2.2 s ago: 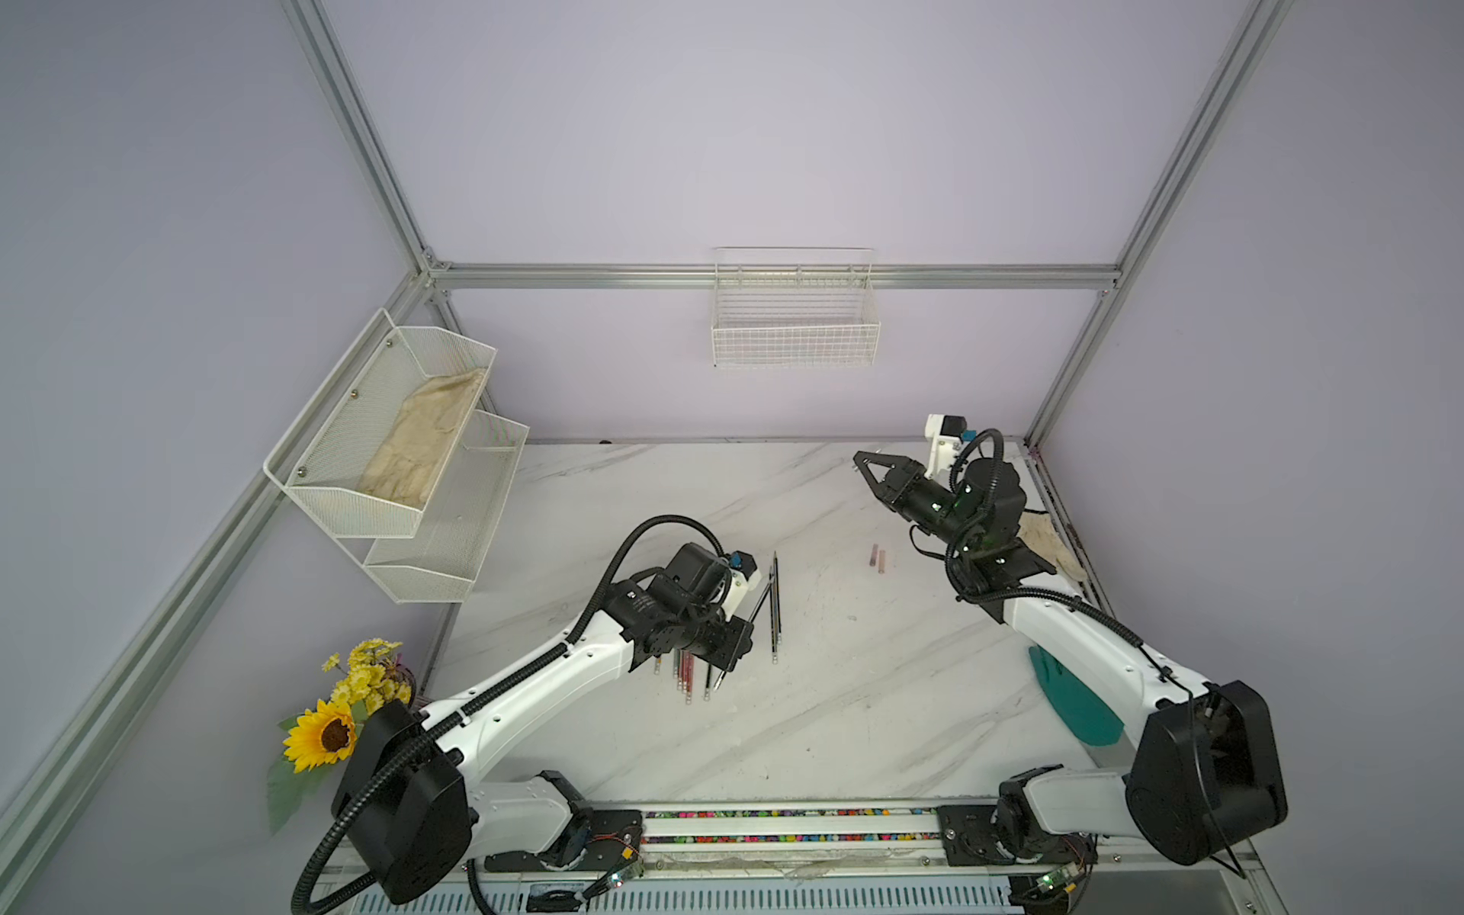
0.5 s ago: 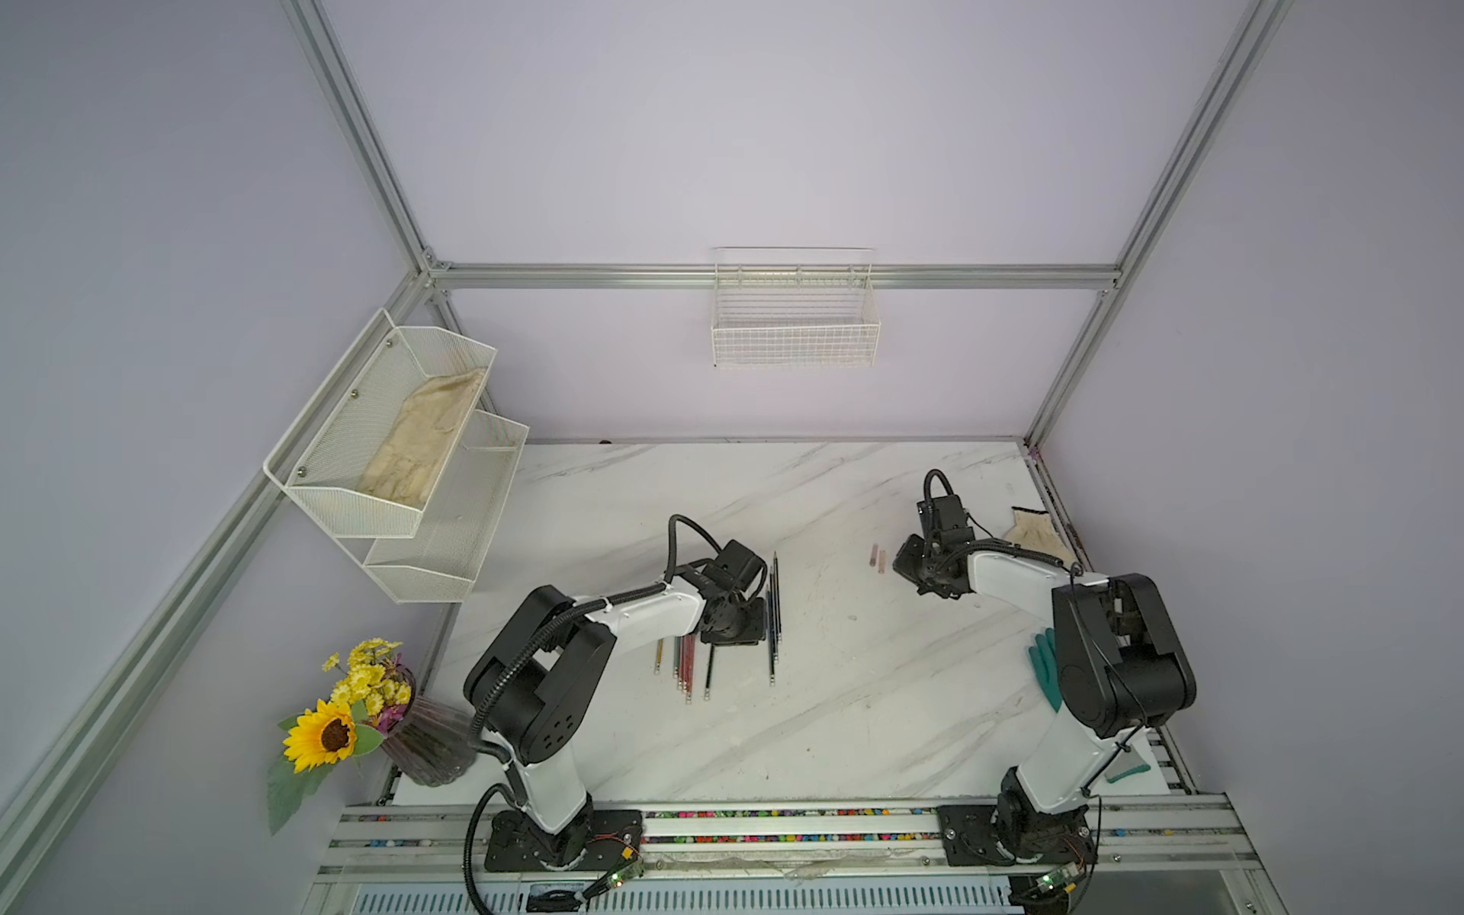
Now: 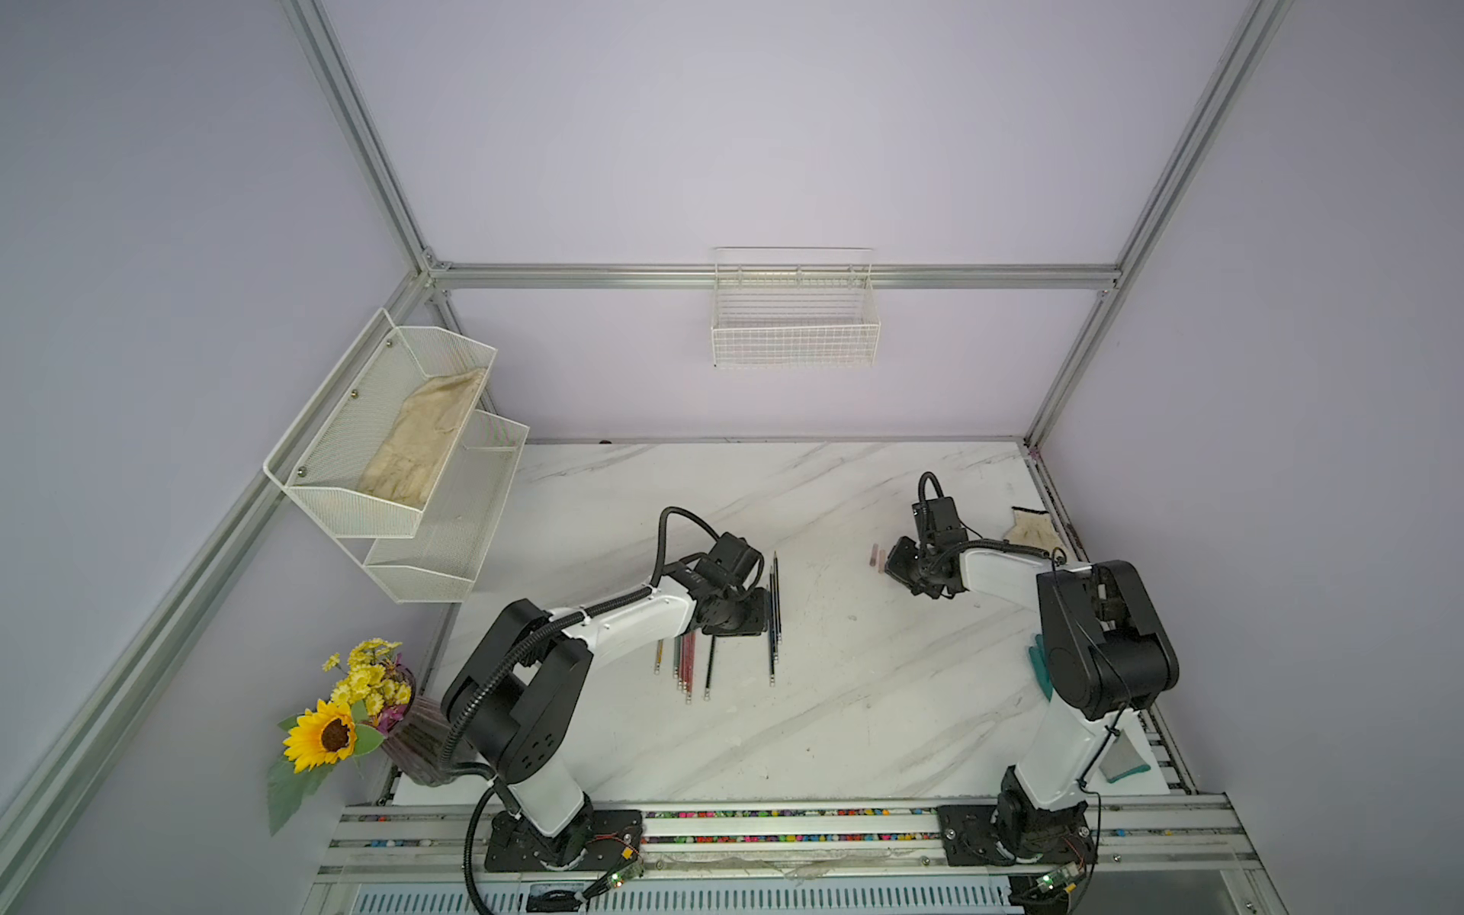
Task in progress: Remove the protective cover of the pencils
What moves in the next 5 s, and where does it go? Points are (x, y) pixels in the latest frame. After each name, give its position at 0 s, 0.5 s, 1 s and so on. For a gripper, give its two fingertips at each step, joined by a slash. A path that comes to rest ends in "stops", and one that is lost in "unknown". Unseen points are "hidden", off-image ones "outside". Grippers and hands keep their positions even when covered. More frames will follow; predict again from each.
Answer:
yellow pencil: (666, 622) (666, 622) (666, 622) (666, 622) hidden hidden hidden hidden hidden (625, 622) hidden
robot's left gripper: (753, 621)/(764, 620) (754, 621)/(765, 620) (754, 621)/(766, 620) (754, 619)/(765, 618) (708, 632)/(723, 630) (697, 651)/(713, 649) (690, 659)/(706, 658) (691, 657)/(707, 657) (703, 659)/(722, 659) (620, 613)/(638, 605) (597, 646)/(613, 637)
robot's right gripper: (895, 569)/(899, 572) (891, 568)/(897, 572) (889, 567)/(897, 572) (889, 552)/(897, 558) (891, 547)/(898, 552) (864, 564)/(871, 567) stops

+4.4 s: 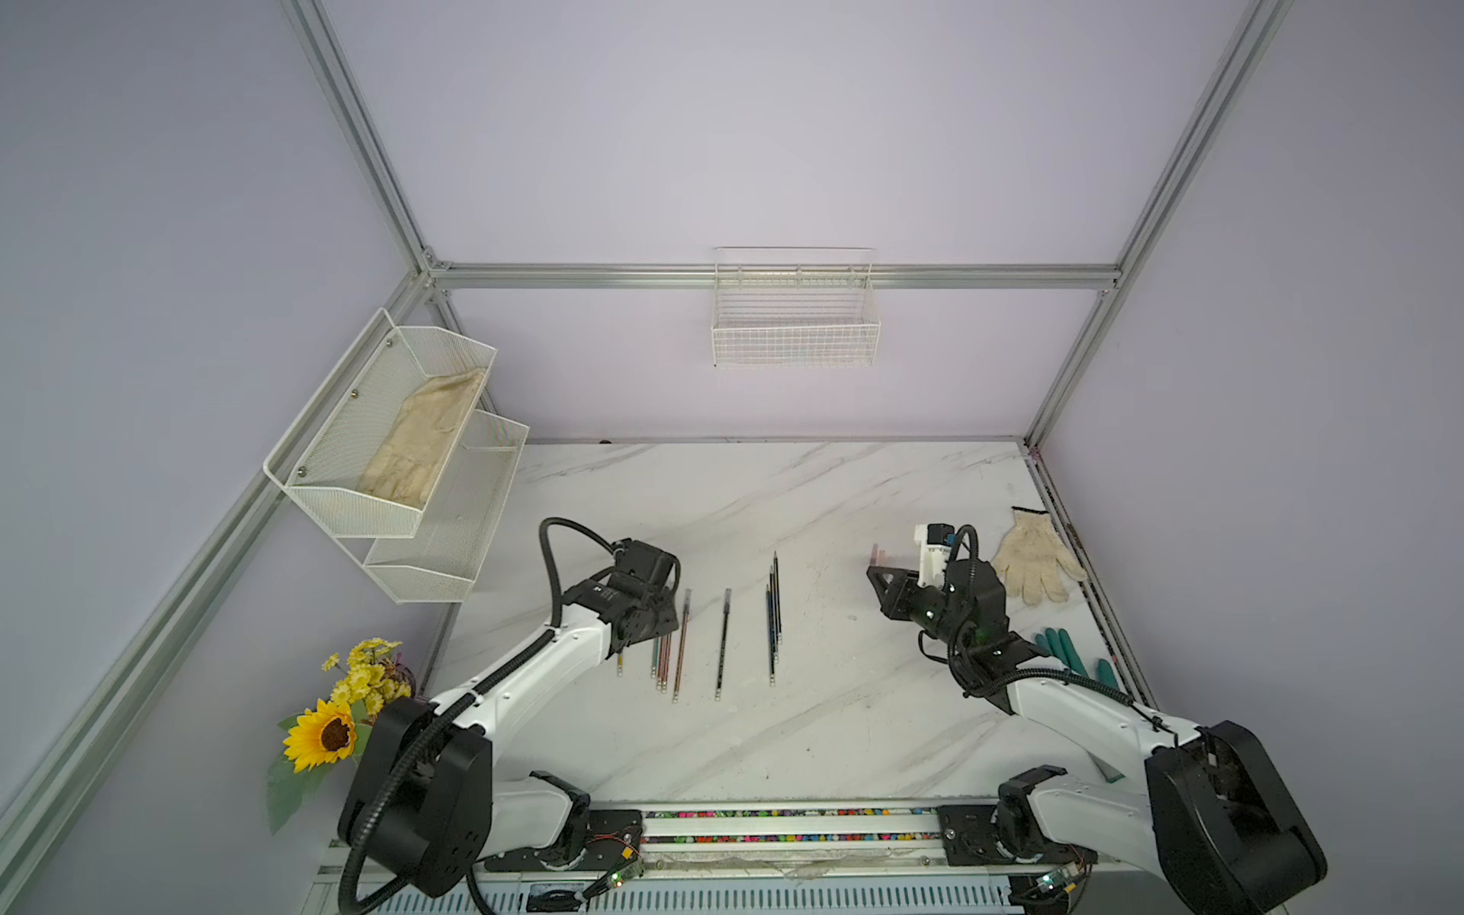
yellow pencil: (625, 622) hidden hidden (592, 618) (600, 607) (607, 597) (613, 595) (613, 608) (686, 572) (746, 590) (748, 595)
clear lilac pencil cap: hidden hidden hidden hidden hidden hidden hidden hidden (693, 517) (762, 535) (764, 547)
robot's left gripper: (641, 621)/(660, 615) (601, 642)/(617, 633) (584, 660)/(598, 650) (595, 650)/(601, 646) (613, 632)/(623, 626) (620, 626)/(630, 622) (620, 627)/(623, 626) (621, 635)/(623, 635) (687, 599)/(689, 599) (742, 613)/(743, 614) (744, 620)/(746, 621)
robot's right gripper: (868, 570)/(874, 571) (870, 572)/(876, 573) (870, 572)/(876, 573) (870, 572)/(877, 572) (869, 572)/(876, 573) (866, 573)/(873, 574) (858, 575)/(875, 577) (857, 576)/(874, 578) (808, 588)/(817, 587) (743, 597)/(750, 594) (744, 561)/(751, 559)

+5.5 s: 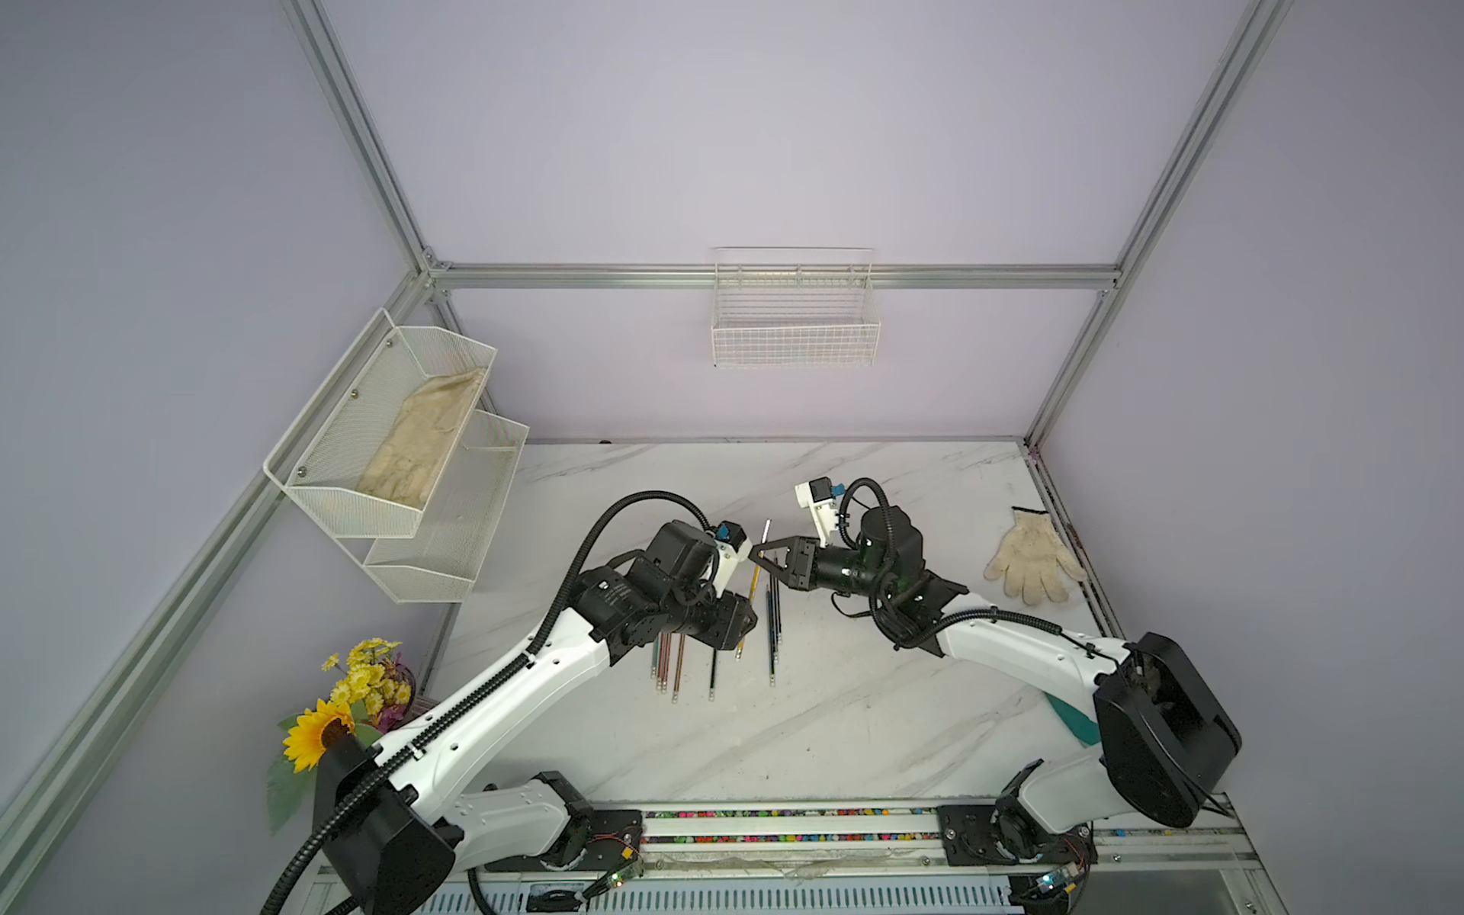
yellow pencil: (753, 588) (746, 583) (746, 583) (750, 586) (748, 599) (755, 607) (760, 611) (765, 609) (759, 608) (750, 619) (752, 624)
clear lilac pencil cap: (766, 531) (762, 528) (762, 531) (769, 535) (773, 551) (779, 563) (782, 568) (793, 562) (822, 542) (876, 547) (905, 565)
robot's left gripper: (730, 611)/(756, 622) (731, 612)/(751, 620) (744, 619)/(746, 620) (744, 622)/(746, 624) (747, 632)/(749, 634) (753, 641)/(755, 643) (754, 646)/(757, 648) (761, 637)/(763, 638) (753, 645)/(755, 646) stops
robot's right gripper: (749, 552)/(751, 552) (746, 545)/(747, 546) (744, 547)/(746, 549) (778, 534)/(804, 538) (802, 540)/(815, 543) (789, 549)/(798, 553) (785, 555)/(789, 557) (797, 543)/(799, 545) (829, 525)/(831, 527) (881, 537)/(883, 541) (909, 558)/(913, 562)

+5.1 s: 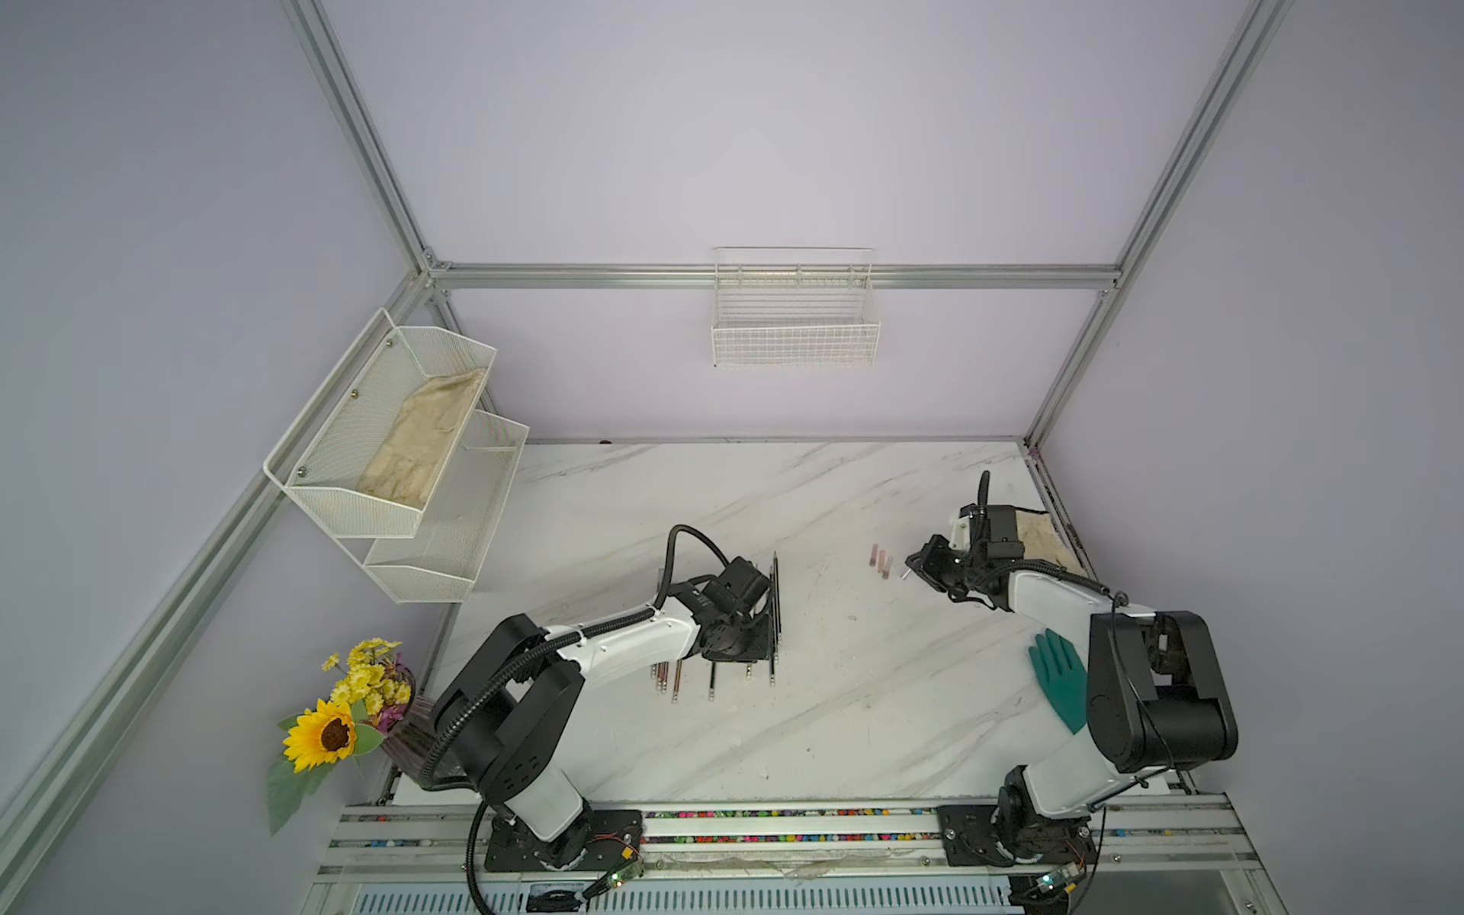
robot's left gripper: (757, 647)/(759, 647) (751, 645)/(754, 644) (756, 645)/(759, 645) (754, 645)/(763, 645) (756, 643)/(765, 643) (754, 635)/(764, 635) (696, 633)/(715, 631) (691, 649)/(706, 646) (717, 656)/(731, 655) (716, 660)/(724, 660) (707, 674)/(716, 676)
robot's right gripper: (909, 561)/(914, 564) (901, 570)/(906, 574) (899, 565)/(905, 571) (897, 564)/(905, 571) (893, 563)/(901, 570) (895, 558)/(904, 566) (914, 540)/(923, 546) (903, 589)/(912, 594) stops

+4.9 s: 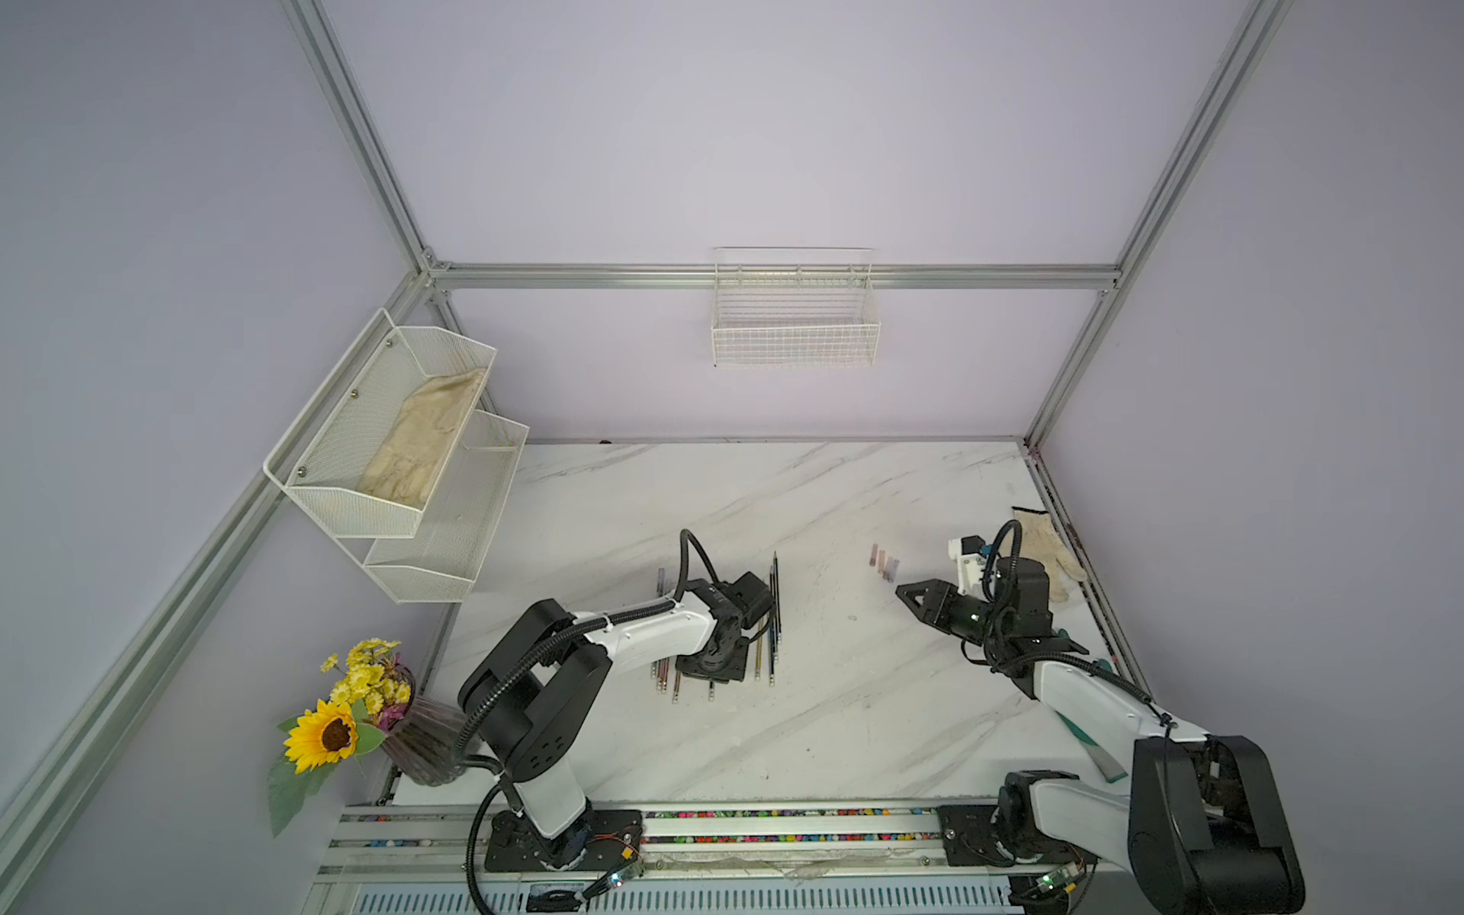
black pencil: (716, 643) (718, 643) (741, 612) (763, 581) (762, 584) (760, 590) stops
robot's left gripper: (708, 672)/(717, 674) (715, 676)/(717, 677) (726, 638)/(728, 639) (752, 619)/(754, 620) (759, 619)/(761, 620) (748, 618)/(766, 627) (750, 620)/(764, 627) (759, 627)/(761, 628) stops
robot's right gripper: (898, 590)/(907, 595) (897, 589)/(906, 594) (882, 572)/(891, 575) (781, 573)/(788, 574) (771, 545)/(777, 546) (769, 543)/(771, 544) (769, 542)/(770, 544) (766, 548)/(767, 549) (770, 537)/(780, 541) stops

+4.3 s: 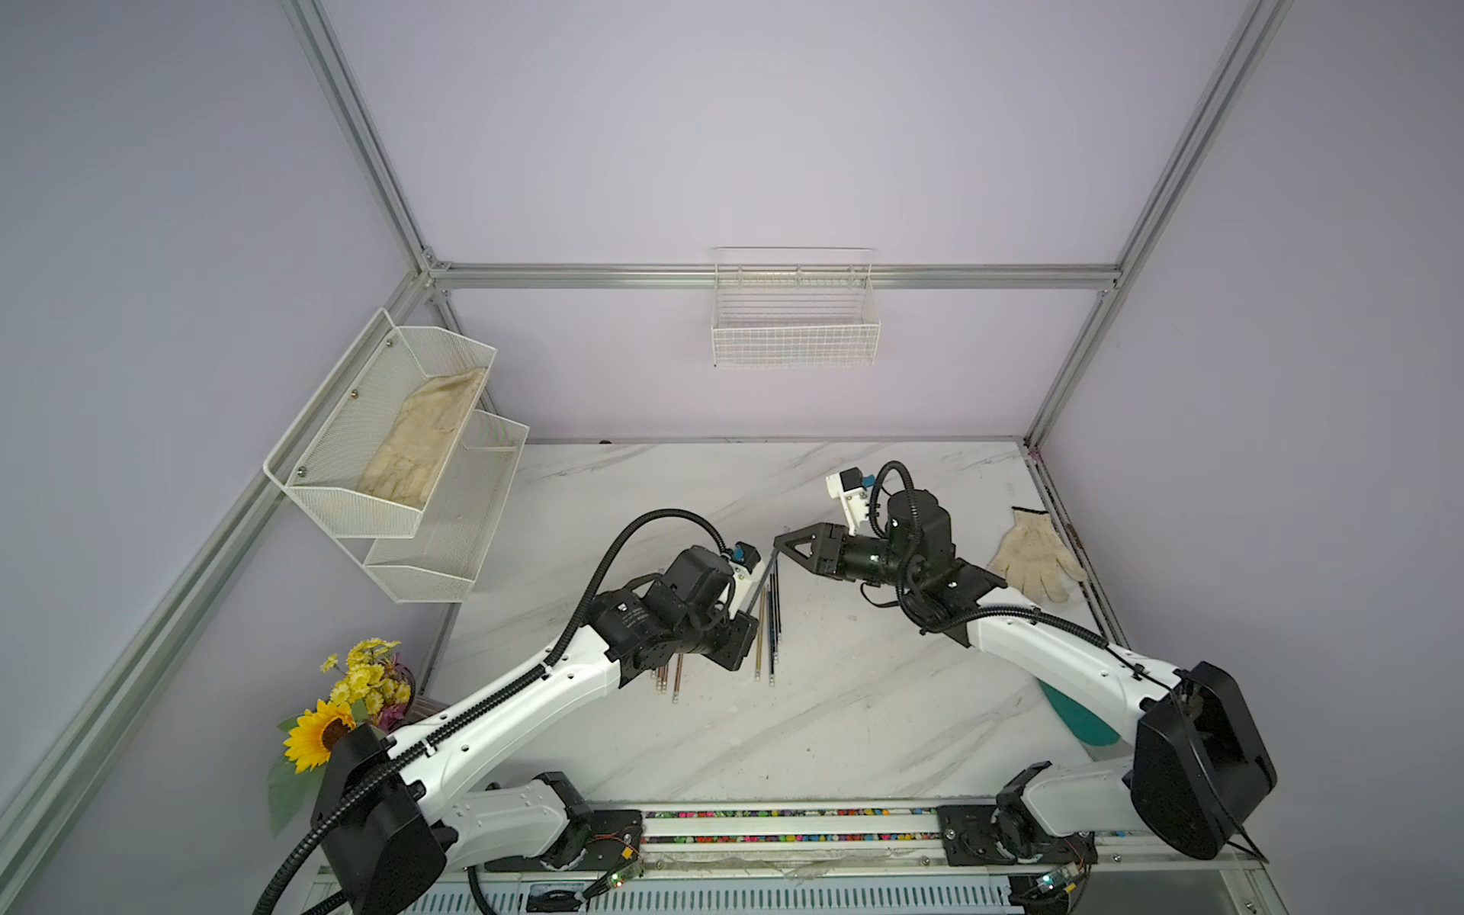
black pencil: (755, 599) (759, 599) (764, 599) (761, 601) (746, 608) (730, 624) (733, 631) (740, 638) stops
clear bluish pencil cap: (778, 547) (792, 541) (806, 534) (825, 528) (860, 533) (916, 575) (918, 586) (913, 591) (908, 595) (904, 588) (899, 576)
robot's left gripper: (751, 632)/(754, 634) (754, 634)/(756, 635) (766, 628)/(768, 630) (762, 635)/(764, 636) (740, 646)/(743, 647) (730, 655)/(732, 656) (736, 664)/(739, 664) (740, 666)/(744, 666) (740, 664)/(750, 665) (735, 657)/(746, 658) (726, 651)/(737, 652)
robot's right gripper: (776, 541)/(785, 545) (772, 541)/(776, 544) (794, 537)/(796, 538) (835, 509)/(837, 511) (870, 514)/(873, 516) (917, 570)/(920, 574) (923, 576)/(927, 579) (911, 592)/(914, 595) (911, 590)/(914, 593) (907, 583)/(910, 587) (904, 579)/(911, 587)

